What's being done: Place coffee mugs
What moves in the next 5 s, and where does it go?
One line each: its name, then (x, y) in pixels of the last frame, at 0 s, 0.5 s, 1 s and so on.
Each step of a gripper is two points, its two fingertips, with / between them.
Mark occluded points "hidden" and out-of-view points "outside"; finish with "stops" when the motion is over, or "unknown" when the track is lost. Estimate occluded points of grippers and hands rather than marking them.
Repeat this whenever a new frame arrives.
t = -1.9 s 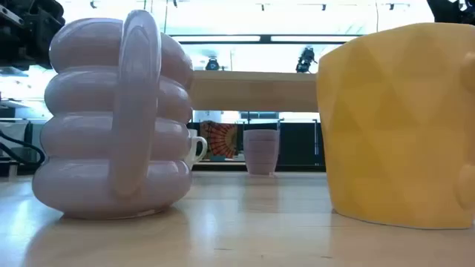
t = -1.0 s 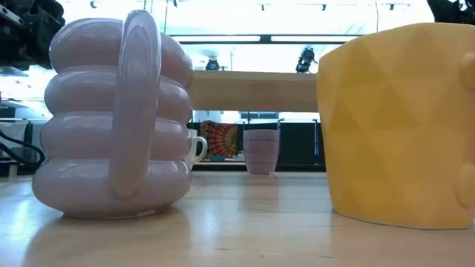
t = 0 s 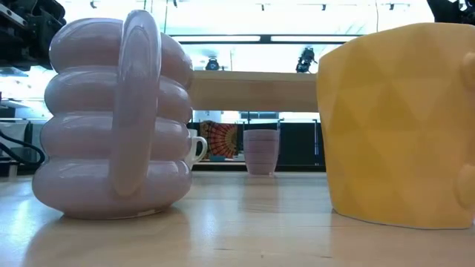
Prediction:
robot's left gripper: (108, 43)/(106, 41) (108, 43)/(106, 41) (108, 36)/(106, 34) (108, 31)/(106, 29) (105, 25)/(105, 24) (118, 37)/(117, 36) (121, 58)/(123, 51) (93, 87)/(93, 83) (102, 99)/(101, 97) (112, 103)/(107, 103) (108, 118)/(104, 118)
robot's right gripper: outside outside outside outside outside outside/(358, 3) (326, 7)/(328, 12) (319, 19)/(320, 24) (318, 26)/(318, 30) (317, 22)/(316, 26) (310, 26)/(309, 30)

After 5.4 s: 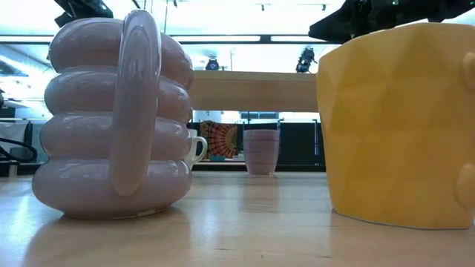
teal speckled mug: hidden hidden hidden hidden hidden hidden hidden hidden (271, 44) (289, 36) (258, 48)
robot's left gripper: (102, 133)/(98, 134) (104, 132)/(102, 133) (103, 121)/(102, 121) (110, 95)/(109, 95) (129, 69)/(129, 68) (168, 44)/(168, 44) (203, 38)/(203, 37) (235, 36)/(234, 35) (269, 27)/(269, 26) (293, 8)/(292, 6) (260, 37)/(259, 36)
robot's right gripper: (309, 22)/(308, 28) (309, 21)/(308, 27) (309, 19)/(308, 26) (309, 19)/(308, 26) (308, 19)/(308, 25) (309, 17)/(308, 24) (316, 8)/(315, 15) (333, 11)/(332, 17) (341, 9)/(340, 15) outside/(345, 5) outside/(347, 6)

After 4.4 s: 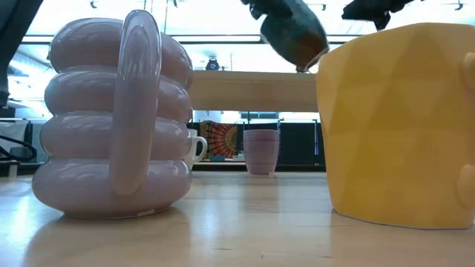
teal speckled mug: (295, 34) (265, 46) (247, 50) (248, 52) (254, 53) stops
robot's left gripper: (291, 13)/(291, 11) (272, 35)/(271, 34) (243, 37)/(242, 35) (247, 42)/(246, 38) (258, 26)/(255, 18) (240, 7)/outside (212, 9)/(210, 2) (200, 46)/(199, 40) (216, 74)/(216, 68) (218, 86)/(219, 79) (231, 94)/(234, 85)
robot's right gripper: (343, 2)/(342, 9) outside/(349, 7) (343, 2)/(342, 9) (342, 2)/(341, 10) outside/(333, 8) (325, 3)/(322, 10) outside outside/(289, 0) outside/(291, 7) (294, 1)/(293, 10) (296, 1)/(294, 11)

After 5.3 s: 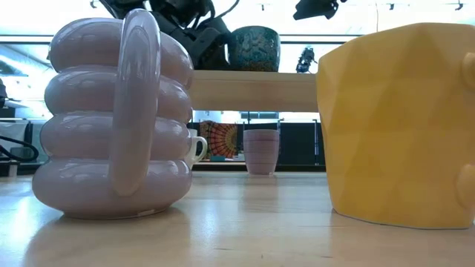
teal speckled mug: (254, 53) (261, 53) (264, 53) (275, 52) (286, 52) (296, 52) (302, 53) (308, 55) (316, 56) (323, 57) (327, 58)
robot's left gripper: (240, 97)/(245, 89) (245, 93)/(251, 84) (247, 90)/(252, 81) (254, 84)/(259, 74) (265, 80)/(271, 70) (270, 70)/(276, 59) (277, 70)/(283, 59) (282, 66)/(290, 55) (288, 65)/(296, 54) (303, 65)/(311, 53) (304, 65)/(313, 53)
robot's right gripper: (296, 2)/(294, 11) (297, 2)/(295, 11) (294, 19)/(292, 26) (305, 32)/(303, 39) (317, 41)/(315, 47) (328, 45)/(326, 52) (331, 42)/(329, 48) (341, 46)/(338, 52) (347, 49)/(344, 54) (355, 52)/(352, 57) (358, 50)/(356, 55)

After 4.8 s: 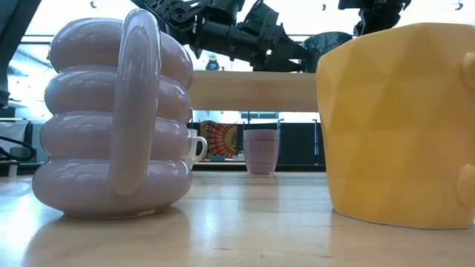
robot's left gripper: (303, 63)/(311, 51) (304, 65)/(313, 54) (285, 60)/(292, 49) (242, 52)/(245, 40) (206, 55)/(210, 46) (191, 75)/(195, 67) (179, 92)/(184, 86) (167, 100)/(171, 97) (153, 110)/(151, 111) (163, 109)/(153, 112) (169, 109)/(157, 112)
robot's right gripper: (357, 51)/(355, 56) (364, 51)/(362, 56) (366, 42)/(365, 46) (358, 23)/(358, 30) (353, 17)/(353, 25) (353, 15)/(353, 23) (362, 8)/(360, 17) outside/(348, 3) (341, 3)/(339, 12) (340, 4)/(338, 13) (337, 2)/(335, 12)

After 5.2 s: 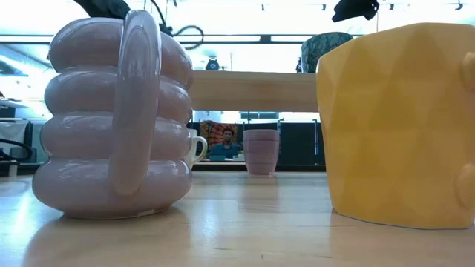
pale green mug with white handle: (183, 151) hidden hidden hidden hidden hidden (201, 45) (205, 57) (209, 64) stops
robot's left gripper: (169, 120)/(157, 124) (167, 131)/(158, 134) (162, 133)/(160, 133) (151, 126)/(151, 126) (153, 102)/(153, 102) (179, 64)/(179, 63) (192, 21)/(192, 21) (201, 41)/(201, 40) (202, 41)/(201, 39) (213, 36)/(210, 29) (213, 16)/(206, 11)

